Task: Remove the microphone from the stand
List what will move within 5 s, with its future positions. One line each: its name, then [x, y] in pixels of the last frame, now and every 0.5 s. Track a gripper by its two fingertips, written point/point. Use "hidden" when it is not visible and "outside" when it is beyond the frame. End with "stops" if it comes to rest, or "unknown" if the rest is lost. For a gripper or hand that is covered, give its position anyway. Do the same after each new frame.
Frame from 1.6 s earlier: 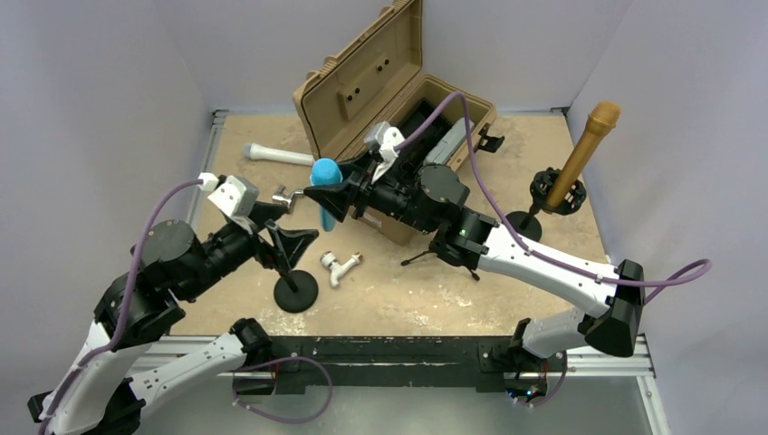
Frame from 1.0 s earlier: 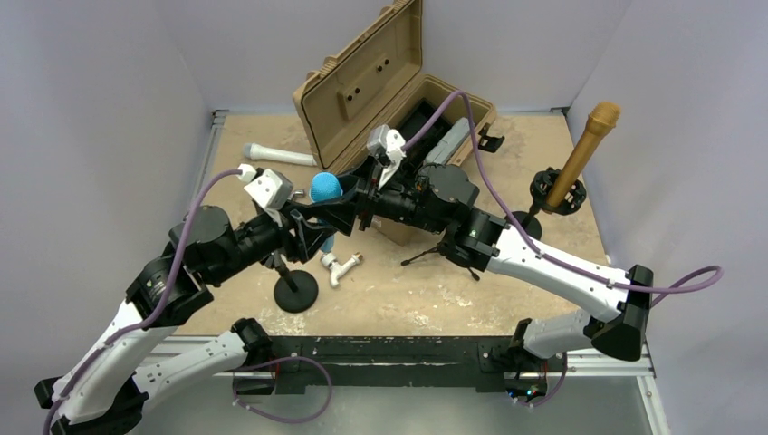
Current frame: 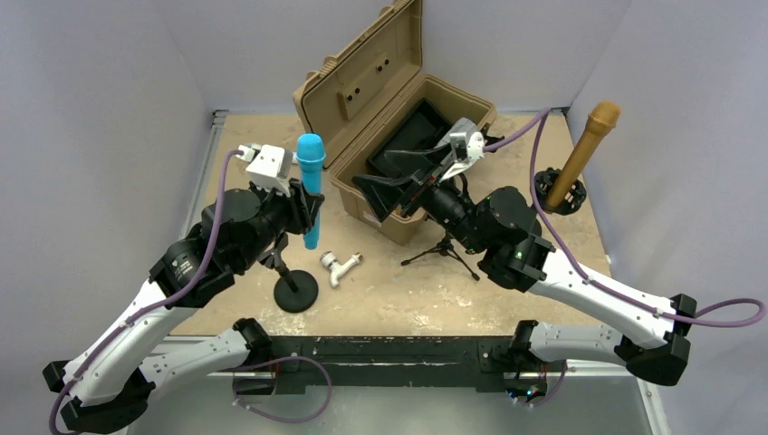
blue microphone: [311, 189] [275, 183] [249, 179] [262, 183] [267, 177] [266, 178] [266, 178] [266, 178] hidden hidden hidden
robot's left gripper: [307, 191]/[321, 195] [233, 162]/[244, 153] [245, 184]/[246, 172] [262, 188]/[262, 177] [267, 189]/[267, 167] [257, 171]/[257, 142] [252, 156]/[260, 130] [277, 140]/[300, 131] [322, 149]/[345, 156] [330, 154]/[353, 168] [332, 154]/[355, 168]
robot's right gripper: [354, 176]/[385, 152] [368, 182]/[401, 164] [401, 180]/[433, 166] [401, 197]/[432, 186] [399, 199]/[430, 189] [405, 198]/[437, 189] [401, 189]/[442, 183] [465, 140]/[512, 151] [559, 138]/[604, 166] [565, 134]/[608, 159] [566, 143]/[597, 161]

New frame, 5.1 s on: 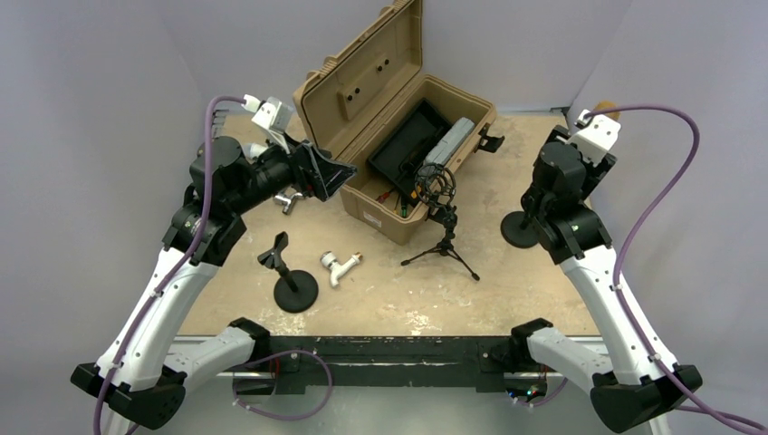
gold microphone: [583, 154] [583, 154] [565, 134] [543, 111] [493, 122] [454, 152] [415, 183] [383, 181] [306, 166] [212, 171] [249, 222]
robot's left gripper: [332, 154]/[356, 167] [334, 155]/[357, 167] [335, 155]/[358, 167] [339, 157]/[361, 169] [361, 168]/[375, 178] [385, 174]/[401, 189] [396, 172]/[410, 189] [404, 181]/[408, 186] [276, 136]/[288, 135] [204, 182]/[208, 171] [241, 229]/[241, 217]
robot's right gripper: [567, 148]/[593, 163] [574, 152]/[587, 159] [592, 147]/[605, 155] [574, 110]/[590, 113] [442, 158]/[450, 148] [406, 190]/[410, 179] [402, 200]/[405, 190] [394, 206]/[398, 189] [403, 199]/[422, 170] [418, 191]/[442, 167] [421, 181]/[449, 161]

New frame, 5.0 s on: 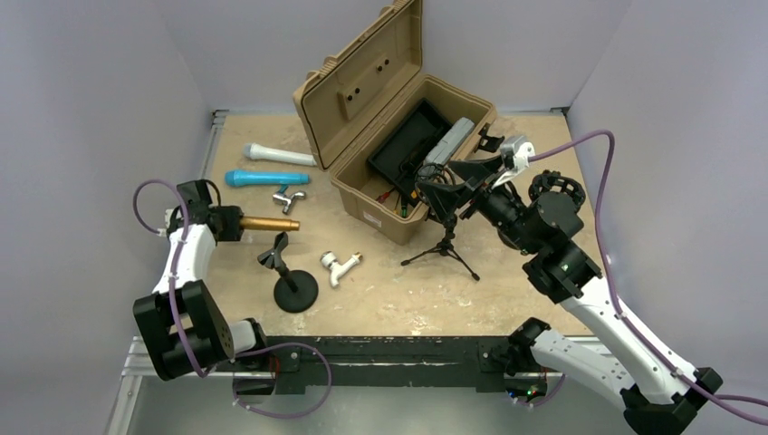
gold microphone: [250, 222] [251, 221] [252, 219] [252, 220] [246, 238] [243, 254] [242, 269] stops
black round-base stand with shock mount: [541, 210] [541, 210] [541, 210] [541, 210] [541, 210] [541, 210] [541, 210] [541, 210] [533, 239] [503, 271] [470, 283]
robot's left gripper: [241, 229]/[241, 217] [246, 244]/[244, 220] [252, 233]/[249, 202] [247, 212]/[248, 179] [250, 204]/[254, 172] [253, 202]/[258, 171] [254, 201]/[259, 170] [255, 201]/[260, 170] [255, 200]/[260, 170] [260, 181]/[271, 155] [301, 141]/[327, 140]
robot's right gripper: [421, 181]/[448, 161] [493, 151]/[529, 149] [527, 165]/[562, 183] [532, 138]/[569, 156] [535, 133]/[573, 148] [535, 144]/[574, 160] [530, 155]/[565, 170] [531, 151]/[562, 166] [522, 167]/[552, 179] [509, 142]/[546, 155] [494, 153]/[531, 163]

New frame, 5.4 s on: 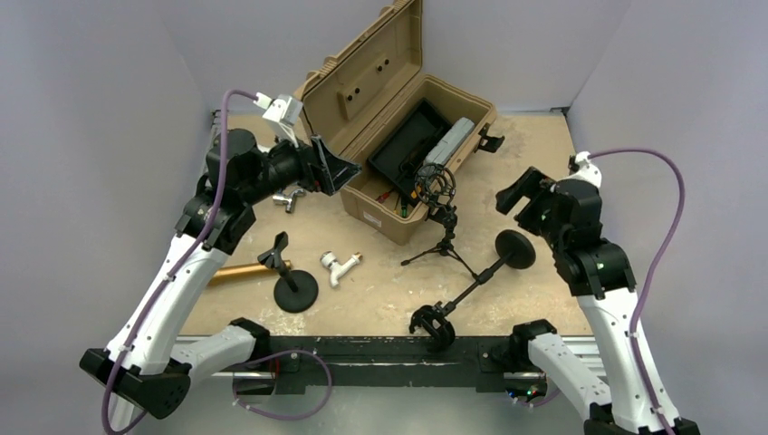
black round-base stand with shock mount: [473, 287] [473, 287] [471, 285] [468, 282] [473, 285] [467, 265] [459, 258] [456, 252] [458, 244] [440, 252] [396, 288]
robot's left gripper: [336, 157]/[360, 166] [349, 166]/[372, 179] [349, 169]/[373, 184] [349, 172]/[373, 187] [355, 176]/[377, 190] [392, 207]/[409, 228] [447, 249]/[466, 277] [449, 249]/[464, 268] [449, 256]/[452, 259] [436, 262]/[438, 265] [387, 293]/[388, 297]
robot's right gripper: [500, 193]/[530, 210] [488, 238]/[513, 252] [480, 250]/[501, 263] [483, 263]/[493, 268] [487, 258]/[492, 261] [481, 239]/[485, 243] [474, 229]/[478, 233] [472, 224]/[476, 228] [475, 221]/[479, 225] [468, 221]/[485, 232] [476, 203]/[505, 207]

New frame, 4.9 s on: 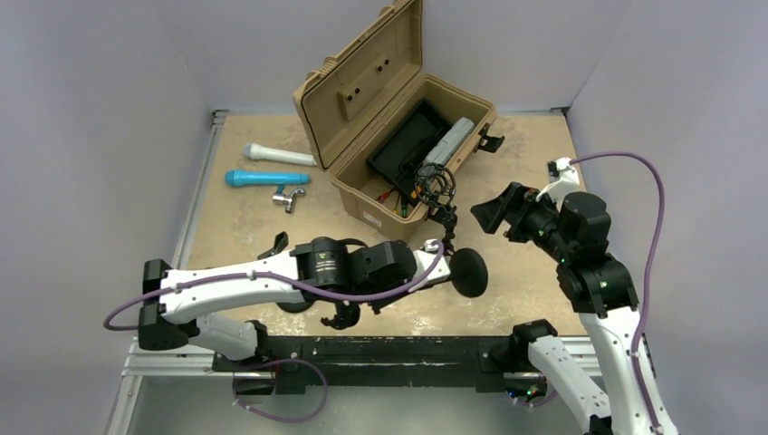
black round-base stand with shock mount: [404, 286] [335, 302] [330, 305] [326, 307] [324, 309] [323, 315] [348, 293] [372, 273] stops
robot's left gripper: [394, 291]/[395, 294] [333, 297]/[334, 301] [326, 299]/[327, 302] [321, 307]/[322, 311] [325, 307]/[326, 311] [322, 314]/[323, 320] [312, 236]/[338, 274] [306, 231]/[331, 254] [319, 229]/[339, 239] [336, 232]/[349, 238] [336, 234]/[345, 238]
robot's right gripper: [474, 207]/[502, 211] [460, 198]/[485, 195] [385, 283]/[399, 259] [373, 291]/[386, 260] [355, 314]/[360, 288] [340, 315]/[342, 306] [361, 299]/[364, 291] [381, 285]/[386, 277] [385, 280]/[390, 272] stops

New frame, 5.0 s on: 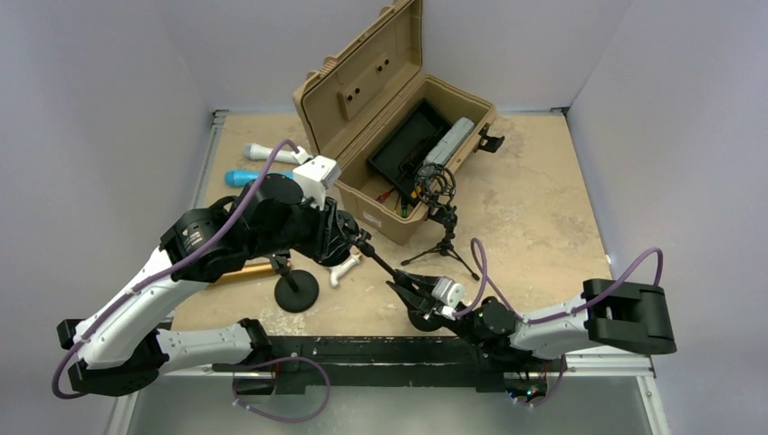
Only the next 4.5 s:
black round-base stand with shock mount: [376, 268] [374, 261] [367, 252] [375, 246] [377, 245] [379, 243] [380, 242] [379, 242] [376, 241] [373, 240]
robot's left gripper: [336, 234]/[345, 239] [340, 228]/[342, 230] [352, 228]/[354, 230] [366, 230]/[368, 233] [374, 228]/[376, 231] [374, 228]/[376, 231] [375, 229]/[377, 231] [373, 227]/[375, 230] [359, 213]/[382, 239] [339, 196]/[368, 225]
robot's right gripper: [388, 279]/[393, 271] [377, 280]/[386, 268] [368, 271]/[394, 243] [391, 281]/[402, 256] [385, 265]/[393, 251] [378, 249]/[388, 244] [378, 246]/[388, 244] [378, 242]/[385, 241] [376, 238]/[382, 237] [375, 236]/[381, 234]

